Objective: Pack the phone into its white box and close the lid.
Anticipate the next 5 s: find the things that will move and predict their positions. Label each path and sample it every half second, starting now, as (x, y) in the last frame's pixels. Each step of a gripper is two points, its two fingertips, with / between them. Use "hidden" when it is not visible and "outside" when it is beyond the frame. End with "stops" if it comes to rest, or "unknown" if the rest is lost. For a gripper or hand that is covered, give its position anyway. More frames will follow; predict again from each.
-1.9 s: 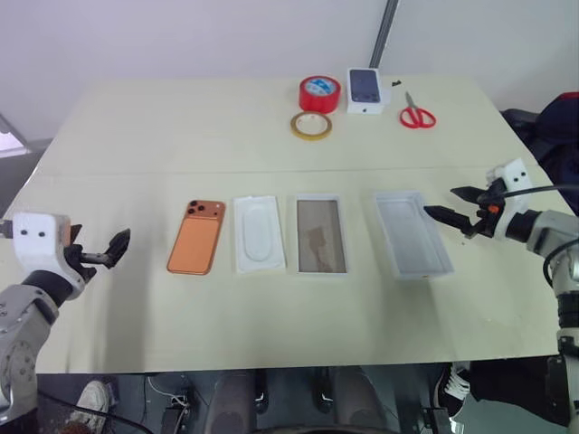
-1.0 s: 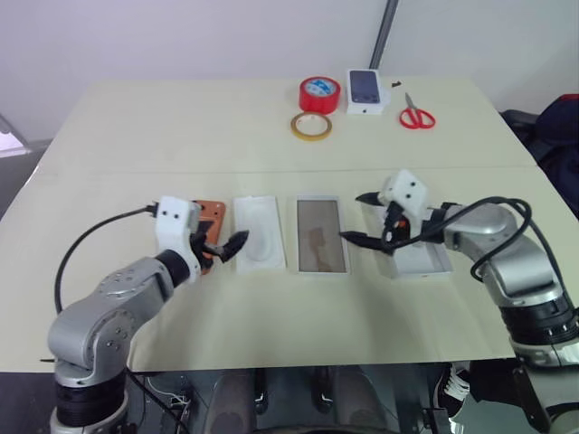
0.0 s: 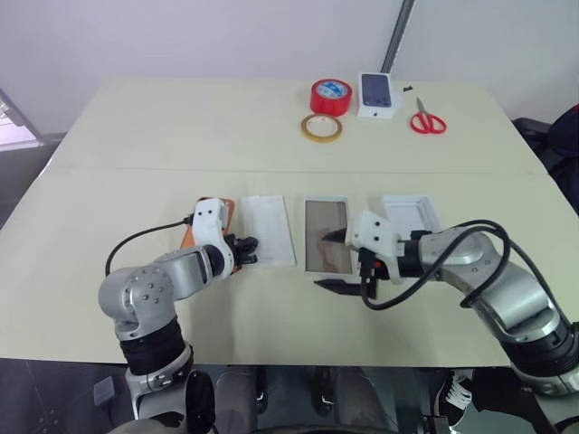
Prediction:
orange phone: (205, 234) (204, 234) (204, 233) (204, 233) (204, 233) (204, 233) (197, 236) (195, 236) stops
white insert tray: (269, 231) (257, 212) (249, 195) (262, 198) (281, 216) (288, 227) (281, 229) stops
white box base with brown interior: (327, 236) (312, 237) (293, 235) (289, 232) (289, 231) (289, 231) (281, 231) stops
white box lid with orange phone picture: (419, 238) (417, 237) (419, 238) (419, 238) (419, 238) (419, 238) (412, 235) (410, 233) stops
left gripper: (258, 241)/(252, 243) (244, 221)/(240, 225) (234, 204)/(232, 208) (246, 207)/(244, 211) (265, 222)/(261, 227) (280, 225)/(269, 231) (243, 218)/(220, 212) (230, 251)/(210, 237) (229, 259)/(210, 243) (229, 259)/(209, 242) (175, 237)/(142, 235)
right gripper: (313, 282)/(321, 239) (302, 282)/(312, 250) (284, 276)/(297, 254) (310, 255)/(321, 219) (322, 243)/(334, 205) (321, 238)/(334, 201) (301, 204)/(308, 194) (274, 192)/(277, 190) (274, 195)/(277, 193) (276, 196)/(280, 193) (242, 215)/(245, 212)

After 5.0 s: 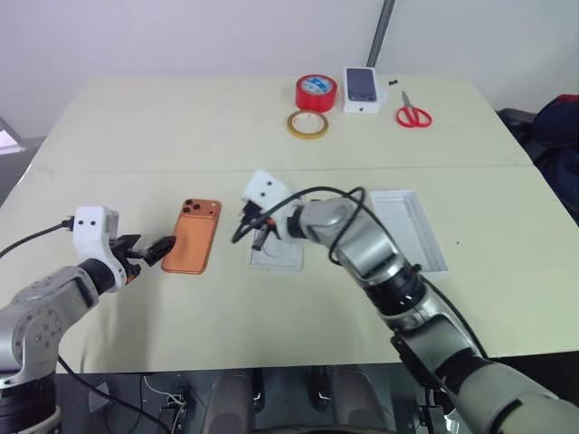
orange phone: (192, 236) (194, 236) (203, 235) (207, 232) (204, 230) (222, 224) (244, 216) (267, 209) (277, 219) (279, 223) (281, 227)
left gripper: (175, 237)/(142, 235) (185, 243)/(168, 250) (202, 244)/(188, 253) (213, 240)/(205, 249) (211, 241)/(205, 249) (226, 234)/(221, 241) (245, 226)/(240, 232) (263, 217)/(259, 223) (275, 223)/(270, 229) (279, 223)/(273, 229) (282, 222)/(276, 229)
right gripper: (242, 215)/(245, 212) (207, 241)/(210, 237) (212, 242)/(215, 238) (215, 243)/(218, 239) (212, 245)/(215, 241) (241, 238)/(244, 234) (278, 228)/(281, 225) (315, 219)/(318, 216) (329, 217)/(332, 215) stops

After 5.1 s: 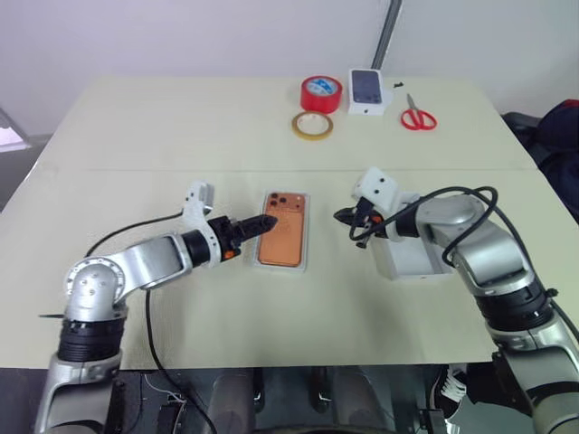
orange phone: (282, 229) (283, 229) (292, 231) (331, 244) (359, 254) (358, 254) stops
white insert tray: (281, 230) (282, 230) (292, 232) (331, 244) (359, 255) (358, 255) stops
white box base with brown interior: (281, 231) (282, 231) (292, 234) (331, 246) (360, 256) (359, 256) stops
white box lid with orange phone picture: (412, 235) (412, 235) (417, 236) (427, 241) (427, 241) (426, 240) (424, 239) (425, 236) (428, 232) (337, 208) (314, 233)
left gripper: (278, 219)/(271, 225) (234, 222)/(230, 226) (268, 228)/(265, 232) (306, 240)/(303, 243) (332, 253)/(329, 256) (330, 251)/(327, 254) (308, 232)/(305, 235) (299, 237)/(296, 240) (299, 249)/(296, 251) (255, 216)/(253, 220) (279, 225)/(277, 228)
right gripper: (333, 216)/(336, 213) (321, 218)/(323, 215) (315, 227)/(317, 223) (351, 239)/(353, 236) (376, 246)/(378, 242) (382, 242)/(385, 239) (383, 241)/(405, 224) (389, 236)/(408, 225) (396, 237)/(398, 230) (327, 206)/(329, 203) (299, 217)/(301, 214)

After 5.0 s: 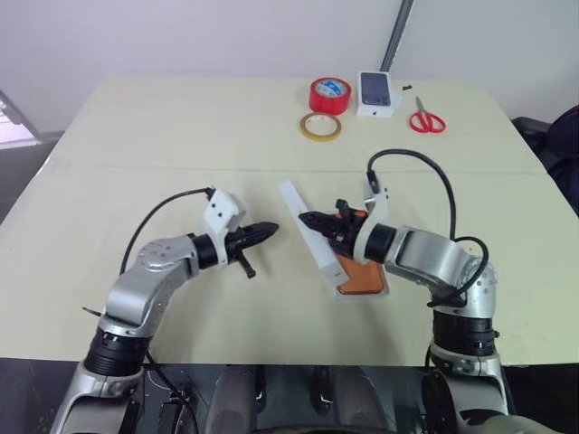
white box lid with orange phone picture: (314, 233) (309, 226) (324, 228) (339, 231) (349, 237) (349, 241) (350, 244) (354, 242) (358, 241) (341, 237) (325, 240)
left gripper: (279, 225)/(277, 228) (288, 217)/(286, 221) (304, 219)/(301, 222) (319, 221)/(317, 223) (326, 222)/(324, 225) (333, 223)/(330, 226) (340, 222)/(337, 225) (347, 222)/(345, 225) (356, 222)/(354, 225) (350, 213)/(348, 217) (341, 218)/(339, 221)
right gripper: (299, 217)/(301, 214) (293, 200)/(296, 197) (316, 205)/(319, 203) (339, 211)/(342, 208) (353, 210)/(355, 208) (356, 207)/(358, 205) (360, 207)/(363, 204) (381, 225)/(384, 222) (354, 235)/(356, 231) (349, 236)/(352, 232) (348, 231)/(351, 227)

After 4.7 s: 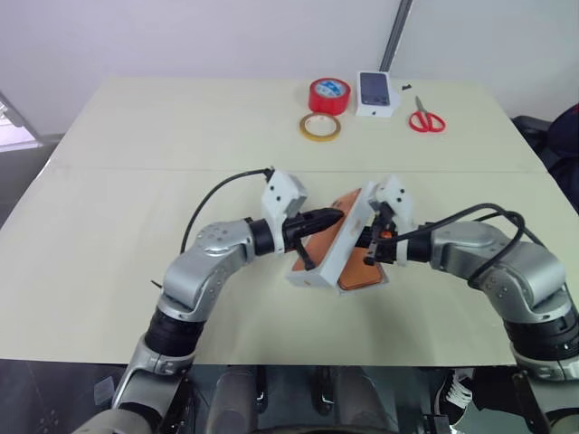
white box lid with orange phone picture: (334, 236) (320, 242) (306, 249) (311, 247) (316, 245) (332, 245) (347, 247) (353, 246) stops
left gripper: (345, 212)/(343, 216) (339, 221)/(337, 224) (334, 230)/(331, 232) (313, 236)/(311, 239) (293, 253)/(292, 256) (308, 258)/(305, 262) (320, 256)/(317, 259) (323, 253)/(321, 256) (326, 252)/(324, 255) (324, 250)/(322, 253) (320, 247)/(317, 250)
right gripper: (345, 236)/(347, 232) (351, 227)/(354, 224) (357, 219)/(360, 216) (352, 223)/(355, 220) (341, 233)/(344, 230) (355, 231)/(358, 228) (372, 238)/(374, 235) (377, 239)/(380, 236) stops

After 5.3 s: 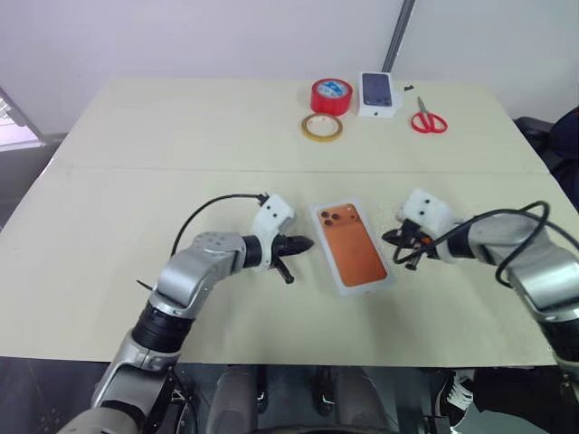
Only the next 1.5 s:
left gripper: (314, 241)/(311, 244) (329, 221)/(327, 223) (324, 222)/(321, 224) (221, 203)/(217, 205)
right gripper: (381, 238)/(384, 235) (377, 268)/(380, 264) (375, 252)/(378, 250) (417, 194)/(420, 191)

